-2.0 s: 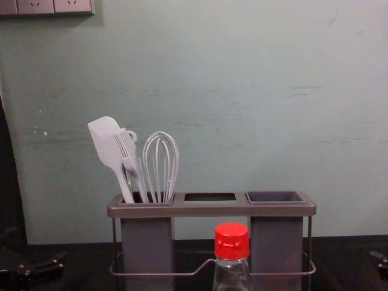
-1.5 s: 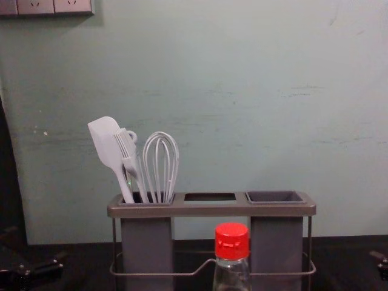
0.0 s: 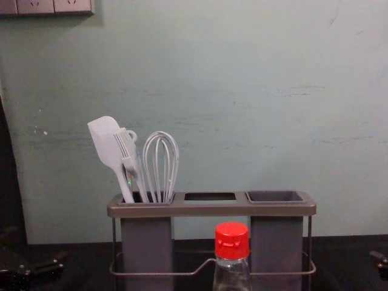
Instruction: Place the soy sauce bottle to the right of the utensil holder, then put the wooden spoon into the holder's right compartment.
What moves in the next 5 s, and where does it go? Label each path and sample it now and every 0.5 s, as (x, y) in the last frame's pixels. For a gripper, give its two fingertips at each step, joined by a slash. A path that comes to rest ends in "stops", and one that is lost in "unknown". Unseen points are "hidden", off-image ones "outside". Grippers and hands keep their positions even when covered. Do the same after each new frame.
soy sauce bottle with red cap: (232, 261) (232, 261) (232, 261) (232, 261) (232, 261) (232, 261) (232, 261) (232, 261) (232, 260) (234, 258) (267, 260)
robot's right gripper: (375, 259)/outside (382, 239)/outside outside (331, 275)/(357, 233) (247, 279)/(277, 237) (217, 269)/(251, 233) (195, 263)/(231, 232) (194, 265)/(230, 233) (198, 260)/(226, 234) (207, 252)/(220, 240) (212, 239)/(227, 226)

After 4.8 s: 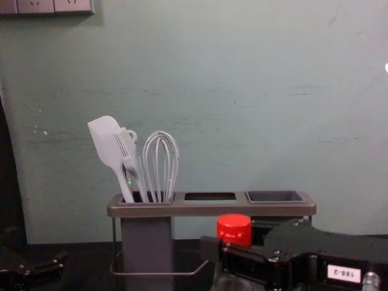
soy sauce bottle with red cap: (234, 255) (317, 267) (383, 276) hidden hidden (361, 241) (360, 242) (360, 244) stops
robot's right gripper: (205, 248)/(219, 235) (270, 235)/(284, 220) outside outside (368, 192)/(380, 186) (344, 194)/(356, 189) (340, 201)/(352, 196) (339, 199)/(352, 194) (331, 203)/(360, 191) (336, 194)/(369, 181) (353, 155)/outside

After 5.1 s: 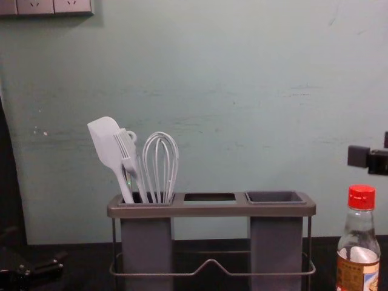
wooden spoon: hidden hidden hidden hidden hidden hidden hidden hidden hidden (290, 250) (294, 214)
robot's right gripper: (351, 156)/(386, 139) (295, 281)/(337, 261) outside outside outside outside outside outside outside (248, 282)/(287, 258) (252, 178)/(292, 158)

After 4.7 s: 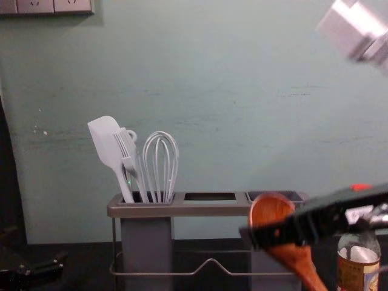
wooden spoon: (290, 250) (297, 191) (304, 132) (298, 89) (272, 89) (252, 106) (251, 117) (257, 124) (263, 132) (267, 143) (268, 162)
robot's right gripper: (246, 242)/(286, 219) (253, 146)/(295, 128) (249, 72)/(290, 57) (251, 28)/(288, 17) (231, 42)/(265, 31) (213, 67)/(245, 55) (210, 79)/(242, 66) (216, 86)/(247, 74) (229, 85)/(260, 74) (245, 104)/(275, 91) (244, 134)/(274, 118)

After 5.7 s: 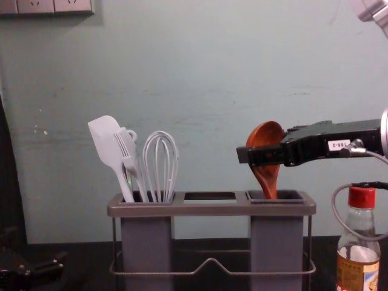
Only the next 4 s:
wooden spoon: (269, 189) (264, 191) (259, 192) stops
robot's right gripper: (242, 155)/(272, 139) (240, 156)/(273, 137) (242, 154)/(277, 134) (282, 148)/(328, 128) (338, 204)/outside (351, 267)/outside (342, 279)/outside stops

